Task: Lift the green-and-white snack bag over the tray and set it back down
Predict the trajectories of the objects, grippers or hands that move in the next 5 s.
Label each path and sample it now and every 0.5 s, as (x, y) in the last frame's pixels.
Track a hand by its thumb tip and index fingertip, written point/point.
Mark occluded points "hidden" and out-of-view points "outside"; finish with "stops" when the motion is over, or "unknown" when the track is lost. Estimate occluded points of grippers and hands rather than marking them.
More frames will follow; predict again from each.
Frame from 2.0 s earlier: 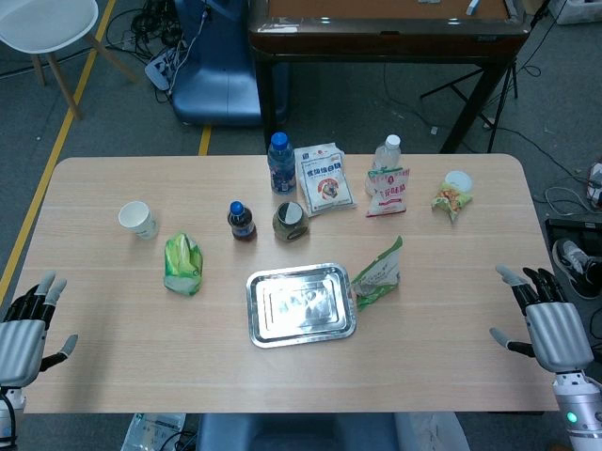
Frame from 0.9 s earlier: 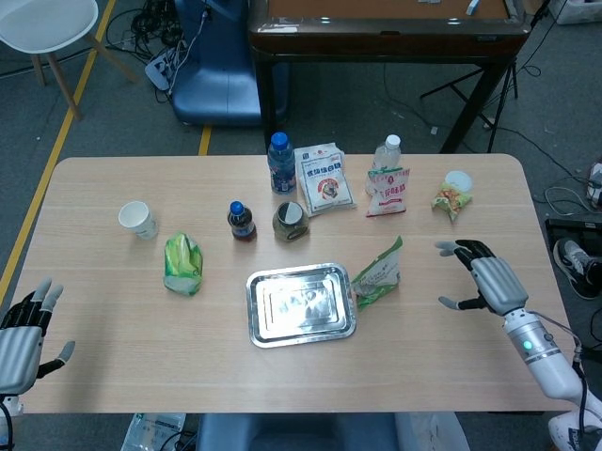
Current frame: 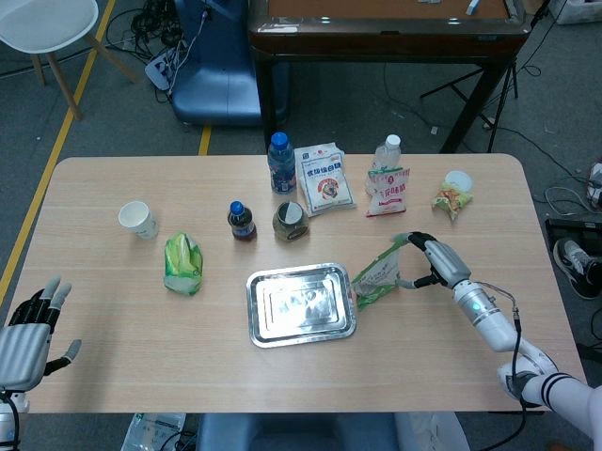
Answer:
green-and-white snack bag: (379, 277) (373, 285) (378, 289) (374, 291) (384, 281) (376, 274) (356, 276) (345, 285) (328, 289) (340, 286) (350, 288)
left robot hand: (79, 341)/(69, 285) (80, 342)/(71, 286) (83, 343)/(75, 287) (82, 346)/(74, 288) (80, 347)/(72, 289) (77, 347)/(68, 289) (71, 350)/(59, 292) (69, 350)/(57, 293) (63, 353)/(49, 296) (72, 352)/(60, 294) (83, 350)/(73, 294)
right robot hand: (396, 281)/(392, 239) (385, 296)/(377, 255) (395, 310)/(396, 262) (386, 306)/(392, 266) (394, 299)/(395, 272) (387, 291)/(381, 266) (363, 291)/(353, 265) (352, 297)/(331, 274) (334, 300)/(315, 279) (349, 301)/(332, 278) (362, 305)/(350, 281)

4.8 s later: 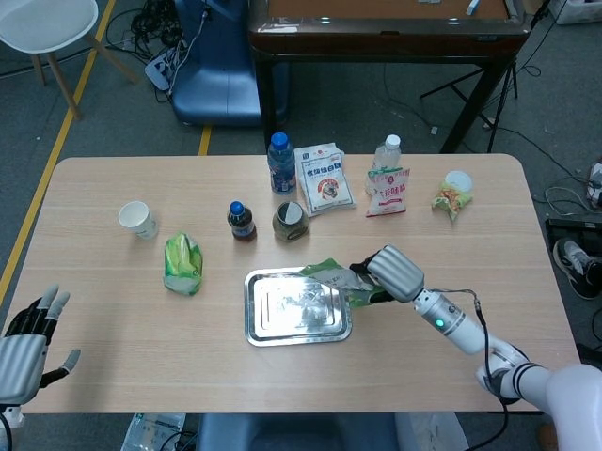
green-and-white snack bag: (345, 285) (357, 293) (359, 295) (362, 299) (370, 310) (382, 312) (379, 303) (376, 300) (378, 303) (378, 299) (366, 299)
left robot hand: (78, 350)/(68, 293) (89, 350)/(82, 294) (94, 354)/(89, 297) (99, 356)/(95, 299) (102, 359)/(99, 302) (105, 361)/(102, 304) (105, 361)/(102, 304) (105, 362)/(101, 304) (105, 362)/(101, 304) (109, 362)/(105, 304) (114, 362)/(113, 304)
right robot hand: (357, 301)/(343, 276) (370, 312)/(360, 288) (371, 314)/(361, 290) (374, 318)/(363, 294) (381, 327)/(370, 304) (392, 331)/(382, 302) (393, 329)/(384, 272) (377, 320)/(368, 270) (373, 313)/(367, 288) (376, 311)/(372, 287) (364, 308)/(360, 287)

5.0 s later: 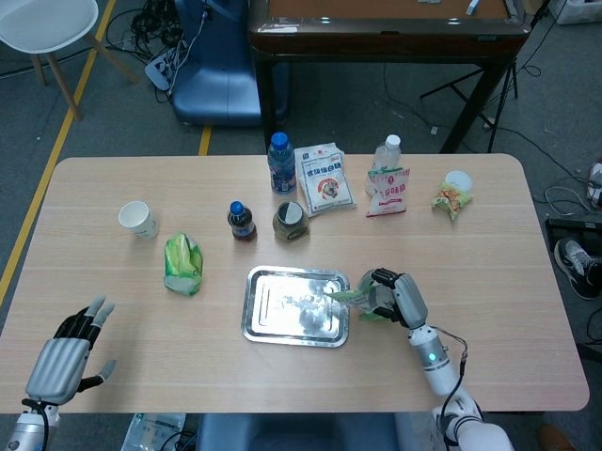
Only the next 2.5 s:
green-and-white snack bag: (366, 299) (368, 304) (376, 309) stops
left robot hand: (114, 362)/(113, 304) (114, 362)/(113, 304) (116, 362)/(114, 304) (107, 355)/(104, 298) (97, 345)/(90, 288) (92, 345)/(83, 288)
right robot hand: (364, 308)/(360, 287) (363, 315)/(357, 283) (379, 316)/(372, 262) (398, 314)/(396, 268) (440, 305)/(437, 264) (499, 312)/(500, 269)

